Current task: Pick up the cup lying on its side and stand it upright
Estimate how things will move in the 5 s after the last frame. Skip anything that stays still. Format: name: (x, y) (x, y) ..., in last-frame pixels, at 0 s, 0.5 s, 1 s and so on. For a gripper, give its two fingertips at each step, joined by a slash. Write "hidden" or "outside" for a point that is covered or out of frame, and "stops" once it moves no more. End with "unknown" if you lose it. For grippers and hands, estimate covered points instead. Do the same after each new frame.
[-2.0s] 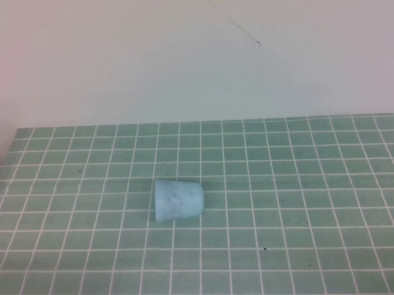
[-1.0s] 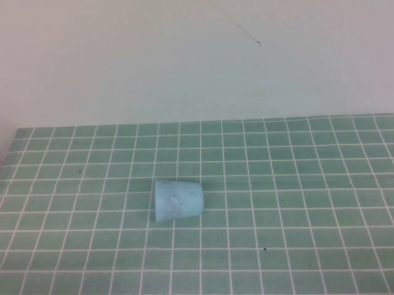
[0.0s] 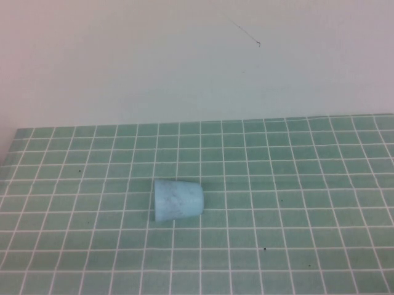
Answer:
light blue cup: (178, 200) (178, 200) (178, 200) (178, 200) (178, 200) (178, 200) (178, 200) (178, 200) (184, 201) (221, 204) (258, 207)
robot's left gripper: outside outside outside outside outside (104, 214)/(110, 213) (136, 191)/(160, 180) (148, 197)/(167, 184) (163, 200)/(164, 200) (192, 199)/(192, 199) (241, 215)/(241, 216)

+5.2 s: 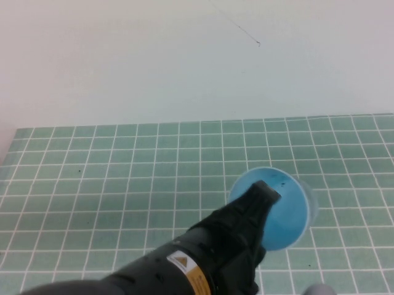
light blue cup: (273, 208) (276, 207) (269, 205) (282, 206) (292, 175) (267, 173) (253, 188) (255, 190) (257, 193) stops
robot's left gripper: (262, 218)/(262, 218) (273, 221)/(272, 221) (261, 221)/(261, 221) (286, 187)/(281, 204) (239, 117)/(261, 155) (164, 142)/(165, 142) (107, 183)/(107, 183) (137, 218)/(137, 218) (140, 219)/(140, 219) (139, 219)/(139, 219) (144, 232)/(144, 232)
robot's right gripper: outside (311, 172)/(323, 153) (272, 179)/(285, 158) (281, 167)/(283, 163) (312, 138)/(313, 137) (273, 154)/(274, 153) (267, 176)/(268, 175) (266, 152)/(285, 141) (327, 50)/(344, 41) outside outside

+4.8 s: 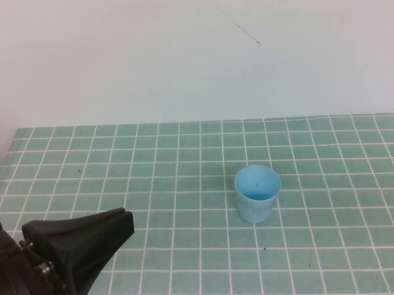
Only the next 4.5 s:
robot's left gripper: (140, 222)/(140, 222) (72, 178)/(72, 178) outside outside outside outside stops

